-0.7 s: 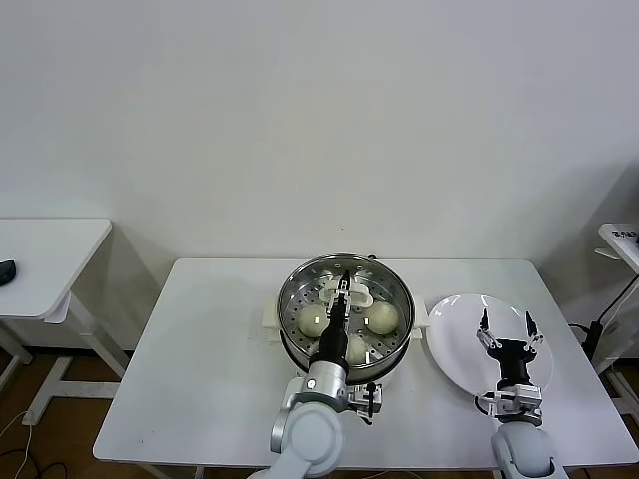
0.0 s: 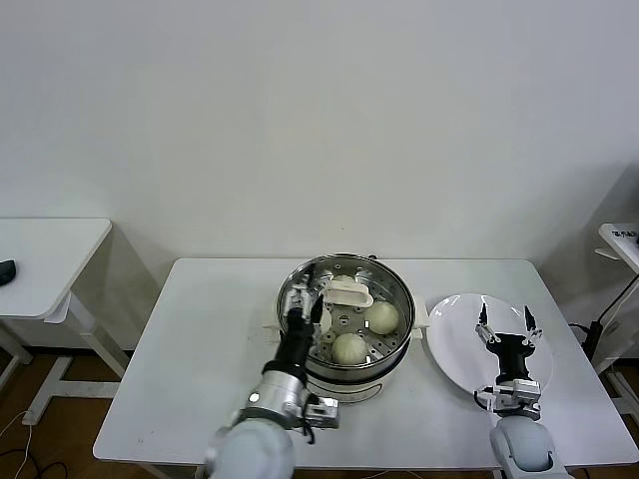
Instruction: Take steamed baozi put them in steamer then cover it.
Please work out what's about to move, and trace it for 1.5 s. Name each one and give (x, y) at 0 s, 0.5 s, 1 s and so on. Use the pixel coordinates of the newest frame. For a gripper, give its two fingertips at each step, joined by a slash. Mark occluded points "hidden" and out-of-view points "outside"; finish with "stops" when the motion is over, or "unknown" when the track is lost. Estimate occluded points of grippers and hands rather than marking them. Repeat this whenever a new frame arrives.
robot's left gripper: (316, 265)/(325, 296) (244, 230)/(277, 258) (203, 253)/(244, 267) (193, 268)/(234, 277)
robot's right gripper: (529, 307)/(486, 303) (526, 306)/(484, 303) (518, 312)/(477, 309) (519, 322)/(478, 319)

